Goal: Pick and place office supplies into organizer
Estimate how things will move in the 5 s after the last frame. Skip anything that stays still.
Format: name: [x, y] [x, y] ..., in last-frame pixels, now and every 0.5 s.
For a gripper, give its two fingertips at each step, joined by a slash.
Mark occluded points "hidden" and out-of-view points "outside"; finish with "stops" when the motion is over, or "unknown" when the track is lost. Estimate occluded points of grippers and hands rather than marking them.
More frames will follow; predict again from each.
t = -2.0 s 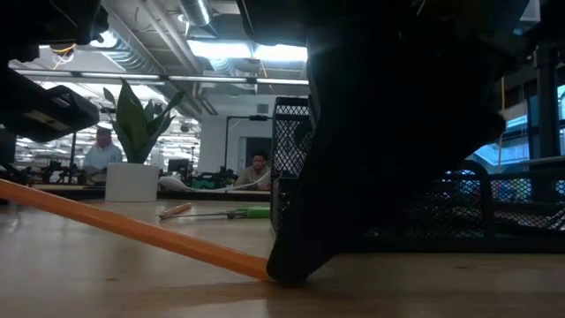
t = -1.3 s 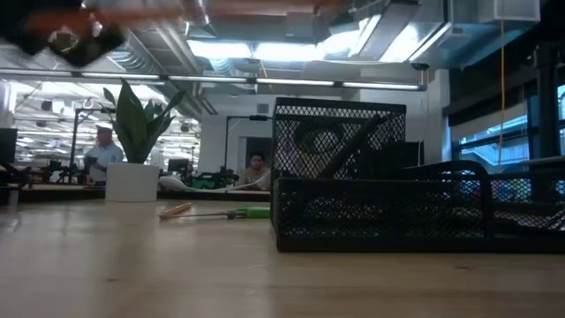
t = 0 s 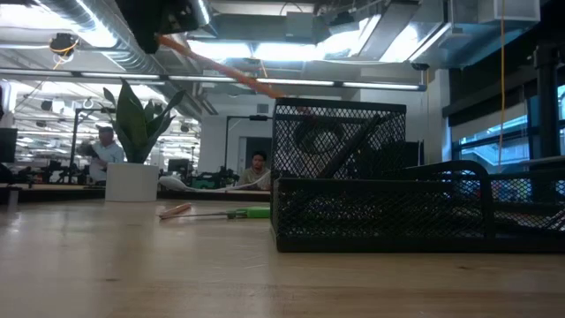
orange pencil: [235, 75] [269, 99] [290, 108] [295, 85] [291, 64] [287, 63] [291, 68] [301, 75] [311, 83] [311, 49] [309, 64]
robot's left gripper: [150, 53]/[149, 52] [181, 66]/[180, 65] [192, 102]/[190, 101] [205, 68]/[202, 67] [194, 48]/[192, 47] [191, 49]/[189, 48] [181, 68]/[179, 67] [195, 59]/[193, 58] [207, 71]/[205, 70] [207, 41]/[206, 40] [209, 51]/[208, 50]
robot's right gripper: outside [496, 3]/[479, 36] outside/[478, 35] [497, 3]/[479, 37] [498, 3]/[478, 36] [498, 3]/[478, 36] [494, 9]/[475, 40] [478, 18]/[463, 45] stops

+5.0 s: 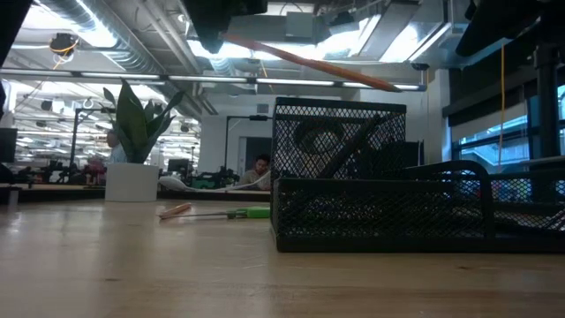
orange pencil: [309, 64] [310, 65] [310, 66] [292, 91] [289, 99] [282, 102] [276, 105] [281, 104] [293, 114] [300, 121] [306, 129]
robot's left gripper: [210, 51]/[208, 50] [209, 52]/[208, 51] [210, 54]/[209, 53] [198, 70]/[197, 70] [200, 71]/[197, 70] [197, 70]/[194, 68] [191, 65]/[187, 63] [193, 61]/[189, 58] [198, 58]/[189, 49] [208, 35]/[198, 24] outside
robot's right gripper: [479, 19]/[463, 45] [479, 19]/[463, 45] [479, 19]/[463, 45] [479, 19]/[463, 46] [480, 20]/[463, 46] [480, 21]/[463, 46] [482, 23]/[464, 48] [483, 25]/[464, 49] [483, 25]/[464, 49] [518, 32]/[498, 59] outside

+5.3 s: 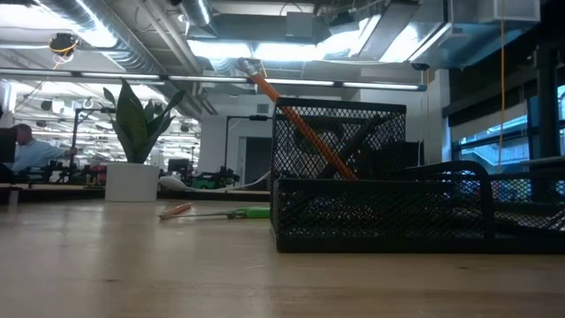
black binder clip: hidden hidden hidden hidden hidden hidden hidden hidden [375, 38] [377, 90] [380, 142]
robot's left gripper: outside [189, 15]/[183, 2] [188, 64]/[184, 55] [193, 67]/[191, 60] [194, 68]/[192, 61] stops
robot's right gripper: outside outside outside outside outside outside outside outside [353, 13]/[353, 13] [389, 44]/[389, 44] [394, 143]/[393, 143]

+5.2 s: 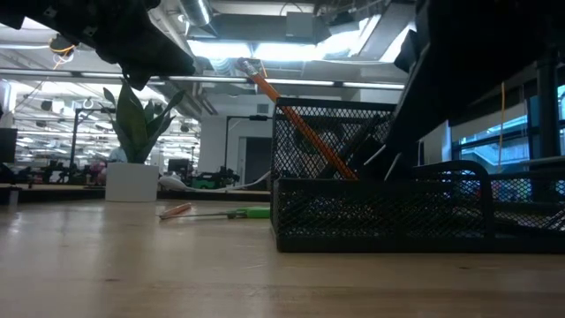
black mesh desk organizer: [397, 190] [397, 190] [397, 190] [397, 190] [394, 191] [387, 192] stops
black binder clip: [380, 163] [371, 162] [370, 165] [352, 204] [343, 215] [325, 213] stops
robot's right gripper: [387, 142]/[387, 142] [379, 143]/[379, 143] [373, 142]/[372, 142] [376, 143]/[376, 144] [353, 143]/[354, 147] [340, 109]/[341, 118] outside outside outside [557, 192]/outside outside

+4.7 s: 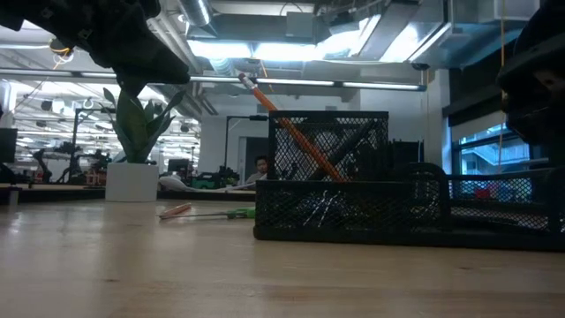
black binder clip: hidden hidden hidden [533, 112] [477, 45] [371, 24] [352, 100] [319, 141] [317, 150] [316, 159] [307, 178]
robot's left gripper: [190, 79]/[188, 72] [190, 79]/[188, 73] [190, 79]/[188, 73] [190, 79]/[189, 73] [190, 79]/[189, 73] [190, 80]/[188, 73] [183, 92]/[182, 86] stops
robot's right gripper: [563, 204]/outside outside outside outside [452, 7]/[452, 7] [376, 6]/[376, 6] [365, 86]/[365, 86] [328, 124]/[328, 124] [331, 144]/[331, 144] [324, 145]/[324, 145] [317, 161]/[317, 161]

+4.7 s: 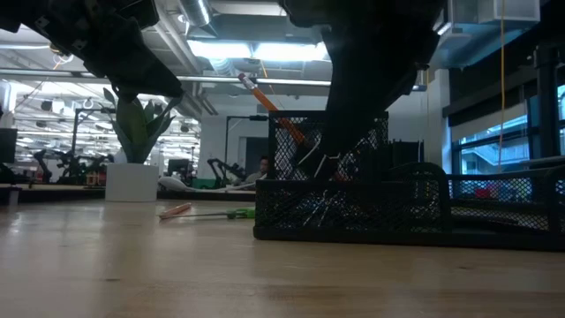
black binder clip: [315, 163] [301, 189] [290, 210] stops
robot's right gripper: [323, 148]/[323, 148] [316, 161]/[318, 162] [315, 161]/[318, 163] [323, 19]/[328, 28] outside [467, 58]/[482, 68] [430, 155]/[451, 173] [429, 174]/[445, 189] [419, 192]/[435, 205] [426, 204]/[438, 213] [430, 207]/[434, 211]

